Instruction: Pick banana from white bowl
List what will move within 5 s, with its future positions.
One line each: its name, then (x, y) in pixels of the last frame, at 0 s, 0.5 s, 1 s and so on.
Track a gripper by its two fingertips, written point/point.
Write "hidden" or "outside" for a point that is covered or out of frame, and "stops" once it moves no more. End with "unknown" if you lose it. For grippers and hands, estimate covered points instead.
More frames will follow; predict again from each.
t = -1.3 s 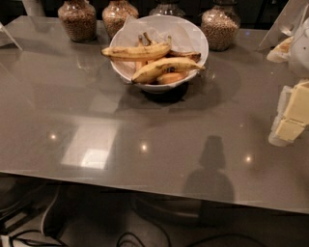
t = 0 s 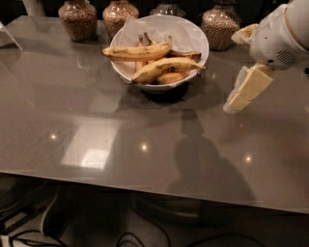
robot gripper: (228, 110)/(233, 39) (199, 97)/(205, 31) (188, 90)/(195, 27) (184, 83)/(193, 26) (176, 68)/(185, 27) (173, 63)/(178, 39) (170, 65)/(175, 42) (168, 64)/(172, 46) (168, 67)/(171, 51) (170, 71)/(174, 55) (171, 72)/(175, 57)

